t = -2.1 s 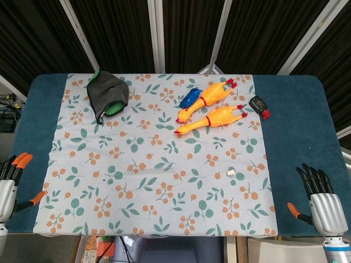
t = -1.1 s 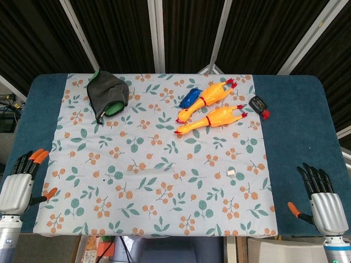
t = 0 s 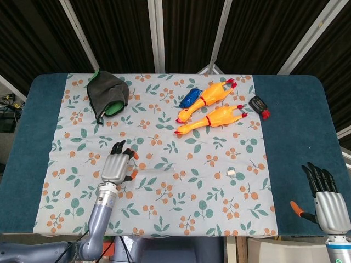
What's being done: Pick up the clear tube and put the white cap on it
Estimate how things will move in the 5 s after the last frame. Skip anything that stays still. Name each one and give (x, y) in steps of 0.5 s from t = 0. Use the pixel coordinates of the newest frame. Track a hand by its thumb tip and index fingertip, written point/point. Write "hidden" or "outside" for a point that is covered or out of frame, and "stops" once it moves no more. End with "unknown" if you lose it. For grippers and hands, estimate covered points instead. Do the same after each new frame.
clear tube: (149, 172) (149, 172) (149, 172) (150, 171) (148, 165) (139, 154) (129, 145) (123, 145) (121, 146) (120, 147) (118, 144)
left robot hand: (137, 170)/(137, 158) (145, 174)/(147, 161) (146, 175)/(147, 164) (147, 175)/(148, 167) (145, 168)/(146, 162) (136, 158)/(137, 151) (125, 150)/(126, 143) (119, 150)/(120, 143) (117, 151)/(118, 144) (116, 152)/(116, 145) (114, 149)/(115, 142)
right robot hand: (291, 202)/(302, 165) (291, 202)/(303, 165) (291, 201)/(303, 165) (291, 201)/(304, 165) (292, 201)/(305, 165) (289, 200)/(301, 164) (282, 199)/(291, 163) (264, 195)/(269, 163) (248, 187)/(245, 169) (233, 183)/(229, 170) (229, 179)/(226, 167)

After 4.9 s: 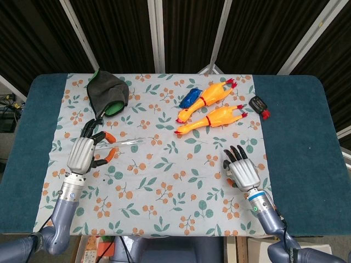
clear tube: (117, 144) (119, 144) (120, 144) (125, 142) (136, 136) (148, 133) (157, 135) (161, 136) (163, 137) (165, 137) (166, 138)
white cap: (231, 173) (231, 173) (231, 173) (233, 167) (235, 153) (232, 141) (221, 130) (207, 133) (208, 128) (204, 127) (200, 127)
left robot hand: (114, 149)/(115, 142) (115, 148)/(115, 141) (116, 149)/(116, 142) (121, 147)/(121, 140) (132, 141)/(133, 134) (144, 138)/(145, 132) (155, 139)/(155, 133) (159, 140)/(159, 134) (160, 141)/(159, 135) stops
right robot hand: (228, 179)/(225, 167) (233, 176)/(230, 168) (233, 176)/(231, 168) (234, 171)/(233, 163) (237, 156)/(237, 149) (234, 144)/(233, 136) (223, 134)/(222, 125) (209, 136)/(206, 127) (210, 131)/(207, 122) (206, 130)/(205, 122) (202, 131)/(201, 122)

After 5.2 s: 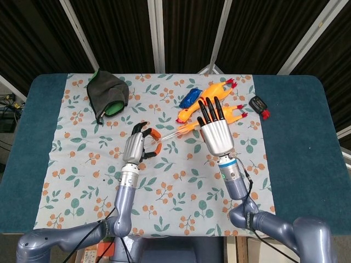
clear tube: (166, 138) (167, 139) (169, 139) (171, 140) (172, 140) (174, 140) (175, 141) (176, 141) (177, 141) (176, 141) (170, 145)
white cap: (198, 128) (196, 128) (195, 129) (196, 130) (196, 130) (196, 131) (197, 132) (197, 133) (197, 133) (196, 134) (192, 138)
left robot hand: (161, 144)/(160, 138) (161, 145)/(160, 138) (163, 145)/(162, 139) (165, 146)/(164, 140) (166, 146)/(165, 140) (168, 146)/(167, 140) (169, 147)/(168, 141) (171, 147)/(170, 141) (172, 147)/(171, 140) (170, 147)/(170, 140) (164, 150)/(164, 144)
right robot hand: (201, 131)/(200, 122) (199, 132)/(197, 123) (199, 132)/(197, 124) (199, 133)/(197, 124) (199, 133)/(197, 124) (199, 134)/(198, 125) (199, 135)/(198, 126) (200, 136)/(197, 127) (200, 137)/(195, 121) (204, 137)/(194, 112) (211, 137)/(202, 109)

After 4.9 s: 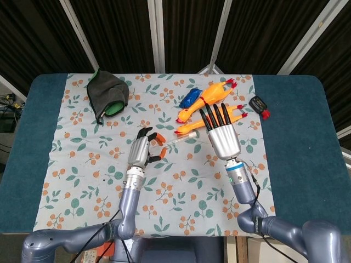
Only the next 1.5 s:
clear tube: (172, 142) (163, 155) (155, 159) (155, 162)
white cap: (192, 135) (188, 152) (178, 156) (179, 159)
left robot hand: (165, 148)/(165, 142) (161, 157)/(161, 152) (152, 163)/(151, 155) (139, 162)/(138, 139)
right robot hand: (210, 137)/(200, 110) (217, 135)/(208, 106) (218, 134)/(211, 107) (220, 139)/(214, 110)

